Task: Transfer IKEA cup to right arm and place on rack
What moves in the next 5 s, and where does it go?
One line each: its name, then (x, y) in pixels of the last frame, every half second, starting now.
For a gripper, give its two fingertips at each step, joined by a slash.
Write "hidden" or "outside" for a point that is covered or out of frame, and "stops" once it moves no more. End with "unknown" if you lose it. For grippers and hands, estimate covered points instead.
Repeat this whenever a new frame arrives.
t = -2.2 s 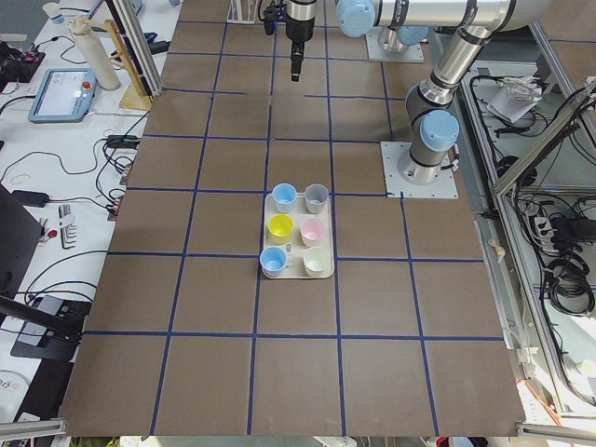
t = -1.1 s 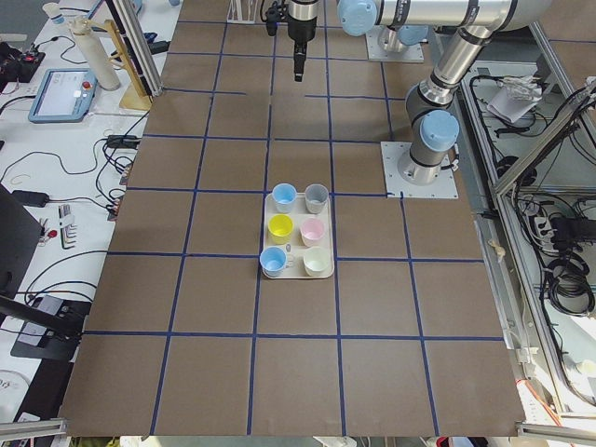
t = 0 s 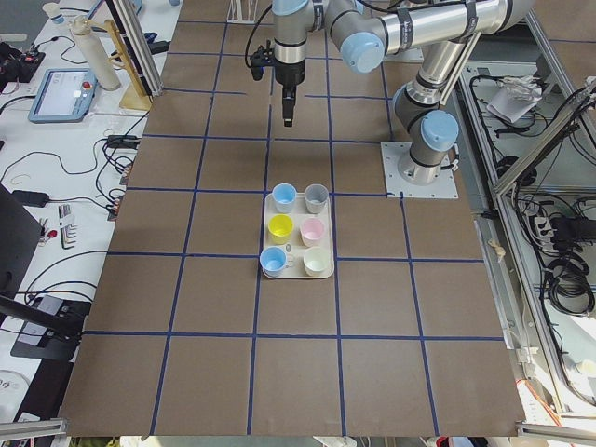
robot's left gripper: (288, 127)/(290, 108) (277, 153)/(282, 131) (269, 176)/(277, 153) (264, 199)/(274, 179) (265, 206)/(273, 189) (267, 209)/(275, 193) (267, 210)/(275, 194) (269, 210)/(277, 193) (271, 208)/(278, 194) (271, 207)/(277, 196) (277, 200)/(277, 200)

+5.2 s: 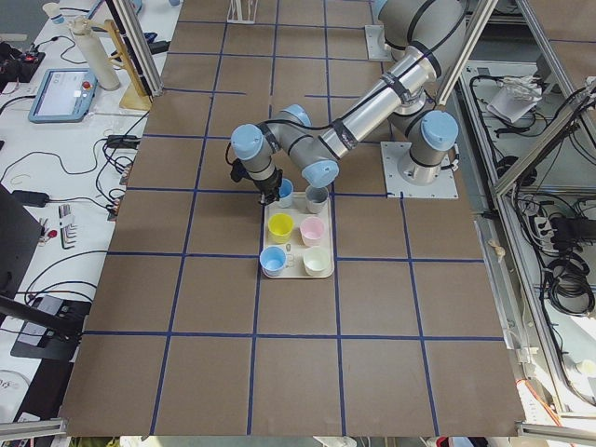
light blue cup: (283, 193) (276, 174) (260, 130) (254, 82) (252, 35) (258, 15) (264, 2) (270, 0) stops
robot's left gripper: (278, 199)/(278, 199) (272, 182)/(272, 182) (258, 144)/(258, 144) (252, 90)/(251, 90) (257, 48)/(257, 47) (260, 25)/(260, 25) (268, 10)/(268, 9) (275, 6)/(275, 6) stops

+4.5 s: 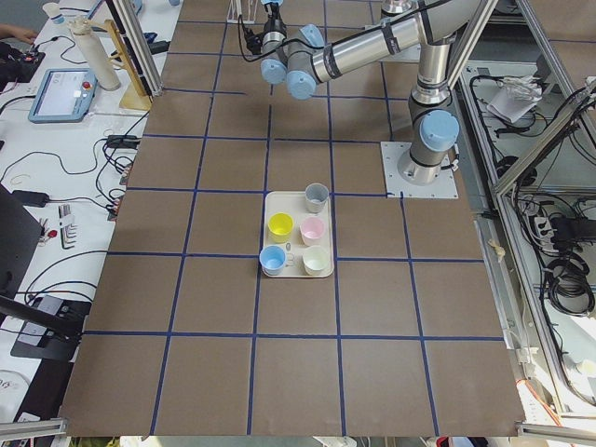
robot's left gripper: (276, 5)/(276, 4) (277, 4)/(277, 4) (277, 4)/(277, 4) (277, 4)/(277, 4) (277, 4)/(277, 4) (277, 4)/(277, 4) (278, 8)/outside (276, 20)/outside (264, 62)/(256, 38) (252, 104)/(246, 78) (258, 115)/(255, 94)

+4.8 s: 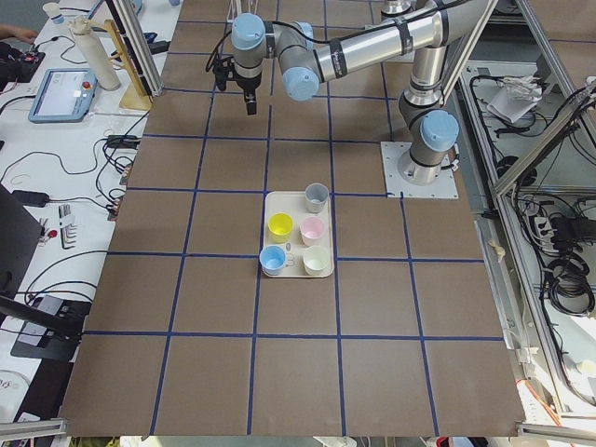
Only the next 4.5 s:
robot's left gripper: (251, 114)/(247, 91) (267, 109)/(265, 89) (277, 92)/(278, 74) (286, 93)/(287, 75) (287, 93)/(288, 75) (286, 93)/(287, 75) (285, 93)/(286, 75) (285, 89)/(286, 71) stops

